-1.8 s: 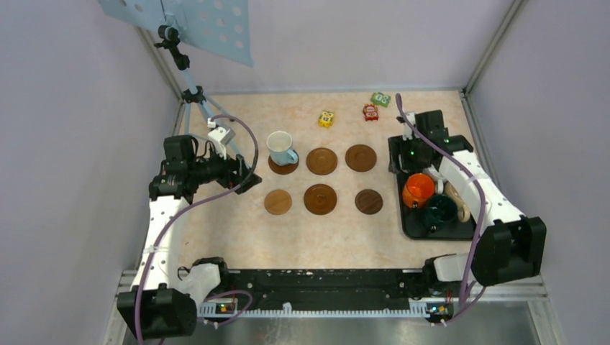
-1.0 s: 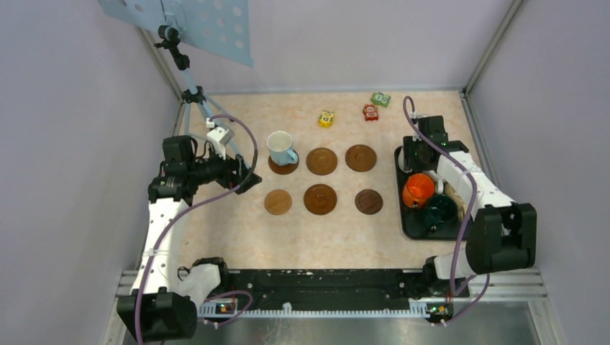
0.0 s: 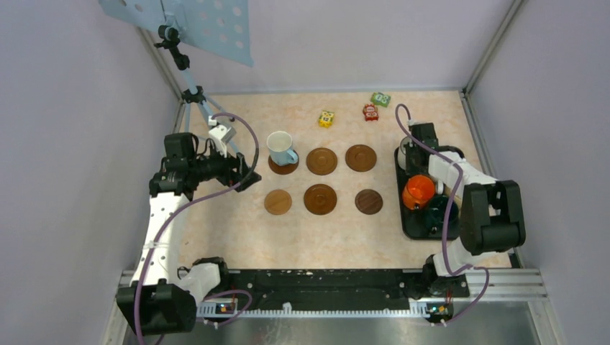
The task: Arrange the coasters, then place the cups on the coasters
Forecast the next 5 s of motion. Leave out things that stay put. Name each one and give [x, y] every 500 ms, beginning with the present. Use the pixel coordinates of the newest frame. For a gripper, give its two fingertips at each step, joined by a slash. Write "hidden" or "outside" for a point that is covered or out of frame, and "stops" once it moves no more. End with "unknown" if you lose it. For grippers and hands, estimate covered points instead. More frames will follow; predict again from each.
white mug with dark rim: [411, 154] [405, 145] [354, 139] [326, 145] [324, 148] stops
robot's right gripper: [411, 171]/[414, 171] [410, 167]/[413, 167] [365, 148]/[368, 147] [335, 168]/[338, 167] [333, 167]/[335, 166] [329, 165]/[331, 164] [326, 166]/[332, 163] [322, 162]/[338, 153] [386, 145]/[405, 139] [430, 184]/[441, 182] [437, 189]/[444, 187]

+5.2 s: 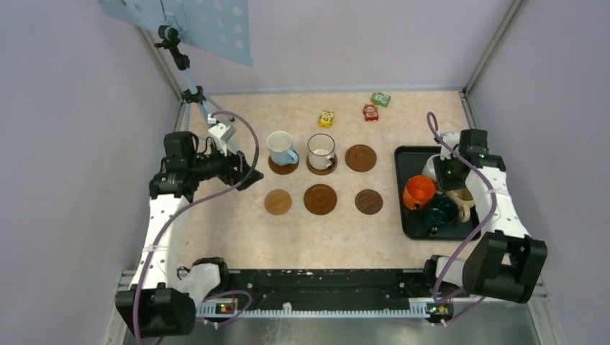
plain white mug: [437, 171] [437, 171] [431, 164] [430, 157] [424, 136] [377, 141] [367, 146] [365, 148] stops
robot's right gripper: [439, 188]/[445, 187] [437, 190]/[443, 189] [432, 187]/[437, 186] [434, 183]/[437, 182] [434, 153]/[437, 153] [387, 160]/[390, 159] [376, 163]/[379, 161] [374, 164]/[377, 162] [370, 164]/[374, 161] [368, 162]/[383, 154] [404, 187]/[420, 181]

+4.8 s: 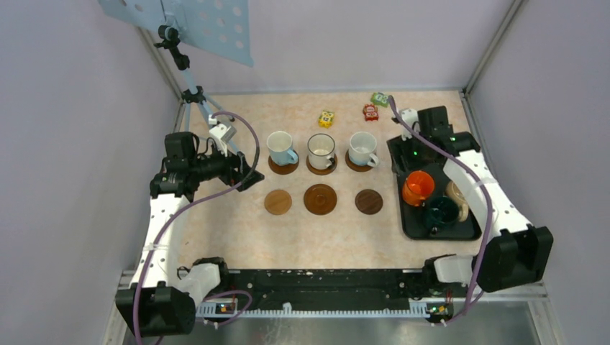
orange mug: [417, 188] [417, 188] [417, 189] [416, 186] [416, 184] [416, 183] [415, 181] [414, 177] [414, 167] [415, 159] [415, 148]
robot's right gripper: [394, 169]/[410, 162] [416, 203]/[431, 197] [418, 203]/[430, 198] [415, 198]/[428, 193] [418, 198]/[431, 192] [419, 200]/[432, 194] [415, 193]/[430, 188] [415, 190]/[430, 185] [417, 185]/[430, 181] [421, 176]/[425, 174] [424, 173]/[426, 172]

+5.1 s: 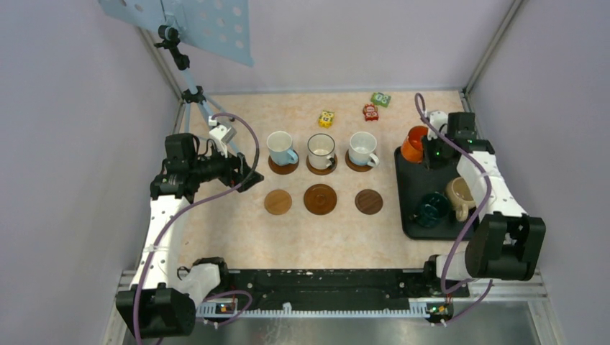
orange mug: [416, 144] [350, 136] [291, 167] [273, 183] [273, 191] [275, 196] stops
robot's left gripper: [246, 164]/[263, 176] [245, 163]/[263, 176] [222, 151]/[245, 161] [216, 151]/[240, 159] [217, 150]/[240, 157] [218, 151]/[241, 158] [219, 151]/[241, 158] [219, 151]/[242, 158] [224, 152]/[245, 160] [233, 154]/[253, 165] [259, 166]/[275, 183]
robot's right gripper: [424, 164]/[426, 163] [363, 151]/[365, 149] [307, 182]/[309, 179] [284, 195]/[287, 193] [284, 203]/[286, 201] [287, 210]/[289, 208] [288, 211]/[291, 209] [277, 211]/[294, 197] [321, 161]/[338, 149] [415, 152]/[437, 145] [471, 199]/[491, 200]

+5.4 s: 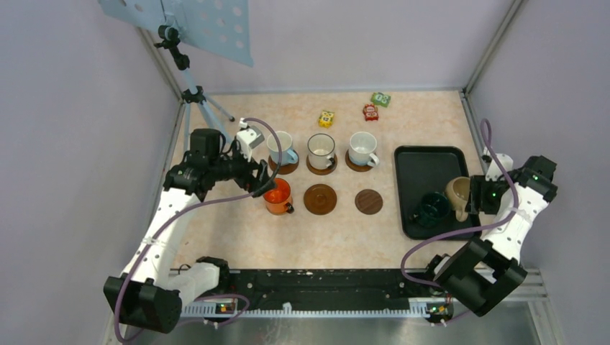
beige mug: [461, 196] [461, 196] [461, 192] [459, 182] [463, 159] [416, 125] [356, 148] [322, 186] [322, 192] stops
robot's left gripper: [260, 167]/[277, 184] [259, 166]/[276, 183] [259, 166]/[276, 183] [258, 166]/[275, 183] [258, 166]/[275, 183] [257, 165]/[275, 182] [248, 161]/[268, 177] stops
robot's right gripper: [468, 210]/[483, 211] [463, 213]/[477, 214] [462, 207]/[470, 207] [462, 203]/[466, 203] [467, 190]/[470, 190] [428, 141]/[431, 140] [363, 173]/[366, 172] [339, 205]/[342, 203] [335, 211]/[338, 209] [333, 214]/[336, 212] [332, 216]/[335, 214]

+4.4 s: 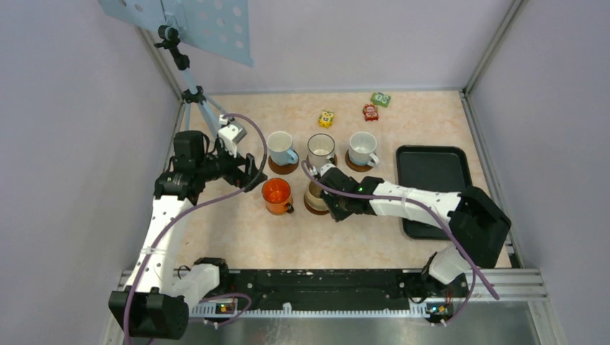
dark green mug: hidden hidden hidden [432, 210] [432, 210] [432, 210] [432, 210] [430, 201] [424, 176] [421, 170] [420, 168]
robot's right gripper: [334, 214]/[337, 212] [332, 216]/[335, 214] [322, 219]/[340, 208] [316, 215]/[336, 199] [339, 190]/[356, 172] [401, 190]/[419, 178] [431, 227]/[442, 218] [438, 224]/[445, 219] [445, 171]/[454, 166] [436, 173]/[457, 164] [427, 186]/[442, 180]

